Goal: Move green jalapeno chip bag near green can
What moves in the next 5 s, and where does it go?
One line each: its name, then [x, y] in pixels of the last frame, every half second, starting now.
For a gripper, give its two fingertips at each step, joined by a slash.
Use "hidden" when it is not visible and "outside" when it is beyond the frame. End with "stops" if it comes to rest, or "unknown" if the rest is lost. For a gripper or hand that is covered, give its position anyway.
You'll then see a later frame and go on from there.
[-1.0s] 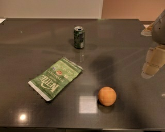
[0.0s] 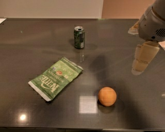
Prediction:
green jalapeno chip bag: [55, 78] [55, 78] [55, 78] [55, 78] [55, 78] [55, 78] [55, 78] [55, 78] [55, 77] [56, 75] [60, 71]
robot gripper: [136, 73]/[130, 32] [118, 69]/[109, 31] [102, 68]/[91, 34] [92, 74]/[83, 40] [82, 79]/[74, 47] [75, 83]/[69, 53] [74, 84]/[68, 55] [72, 83]/[68, 58] [71, 79]/[69, 64] [72, 75]/[71, 68] [75, 70]/[74, 65]

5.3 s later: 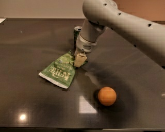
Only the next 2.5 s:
green jalapeno chip bag: [63, 69] [71, 58] [78, 53] [82, 53] [84, 54] [84, 54]
robot gripper: [77, 67]/[76, 62] [84, 57]/[83, 52] [90, 52]/[89, 48] [95, 52]/[93, 48] [96, 53]/[95, 46] [96, 53]/[96, 44]

